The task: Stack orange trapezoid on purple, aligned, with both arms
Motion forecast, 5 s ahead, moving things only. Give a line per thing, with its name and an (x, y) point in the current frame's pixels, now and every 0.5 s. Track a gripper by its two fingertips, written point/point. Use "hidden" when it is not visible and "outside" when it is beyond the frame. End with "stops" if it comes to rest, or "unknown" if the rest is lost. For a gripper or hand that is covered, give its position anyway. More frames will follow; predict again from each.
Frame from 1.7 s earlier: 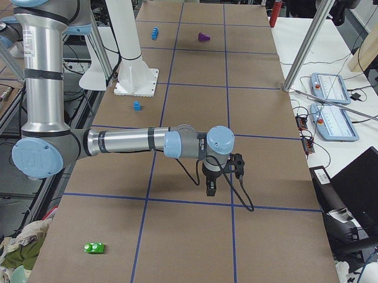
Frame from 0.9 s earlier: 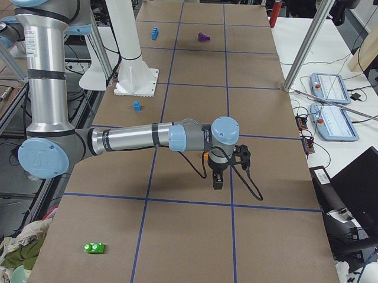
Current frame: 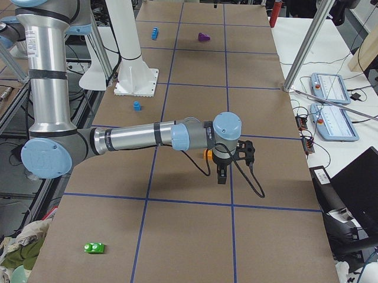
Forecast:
purple trapezoid block: (204, 38) (204, 38) (204, 38) (204, 38) (204, 38) (204, 36) (206, 36) (211, 45) (213, 64) (215, 76) (218, 83)
robot's left gripper: (214, 6)/(213, 11) (203, 24)/(203, 30) (202, 30)/(203, 36) (202, 34)/(204, 41) (201, 35)/(203, 42) (202, 38)/(202, 41) (203, 38)/(203, 40) (211, 43)/(209, 45) (211, 61)/(208, 64) (216, 80)/(212, 83) (217, 83)/(213, 85)

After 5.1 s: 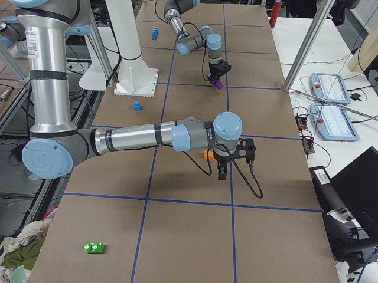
robot's left gripper: (217, 83)/(213, 86) (218, 85)/(214, 87) (222, 82)/(214, 88) (228, 73)/(221, 80) (234, 46)/(229, 52) (235, 35)/(229, 41) stops
robot's right gripper: (222, 155)/(221, 175) (222, 155)/(221, 175) (222, 155)/(222, 175) (224, 149)/(225, 169) (218, 140)/(218, 157) (208, 140)/(207, 155) (205, 143)/(204, 157) (206, 146)/(205, 159) (206, 151)/(206, 159) (209, 153)/(209, 161) (211, 152)/(211, 160)

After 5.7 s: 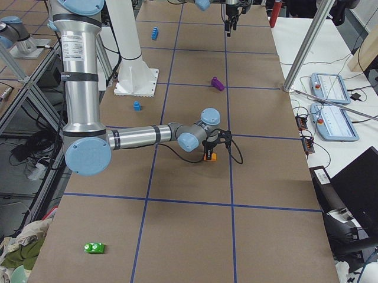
orange trapezoid block: (210, 156) (210, 156) (211, 155) (220, 141) (235, 111) (234, 89) (230, 78) (225, 76) (220, 73) stops
robot's left gripper: (233, 33)/(228, 39) (233, 33)/(227, 39) (232, 33)/(227, 39) (232, 31)/(227, 38) (236, 25)/(230, 31) (237, 16)/(231, 22) (233, 13)/(227, 19) stops
robot's right gripper: (209, 151)/(209, 159) (208, 152)/(208, 160) (208, 152)/(207, 159) (216, 142)/(215, 148) (233, 108)/(231, 112) (232, 84)/(230, 89) (228, 74)/(225, 77) (223, 71)/(219, 73) (220, 73)/(216, 75) stops

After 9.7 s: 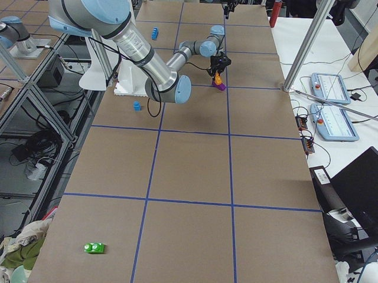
robot's left gripper: (231, 15)/(225, 21) (231, 15)/(225, 21) (231, 15)/(225, 21) (231, 15)/(225, 21) (231, 15)/(225, 21) (229, 9)/(224, 15) outside/(220, 4) outside/(212, 1) outside/(210, 1) outside/(208, 0) outside/(207, 0)
robot's right gripper: (218, 79)/(214, 81) (217, 80)/(213, 82) (218, 80)/(213, 82) (222, 74)/(211, 79) (223, 64)/(213, 71) (225, 80)/(218, 89) (229, 126)/(229, 140) (218, 171)/(219, 190) (212, 172)/(210, 192) (207, 164)/(203, 183) (200, 168)/(198, 188)

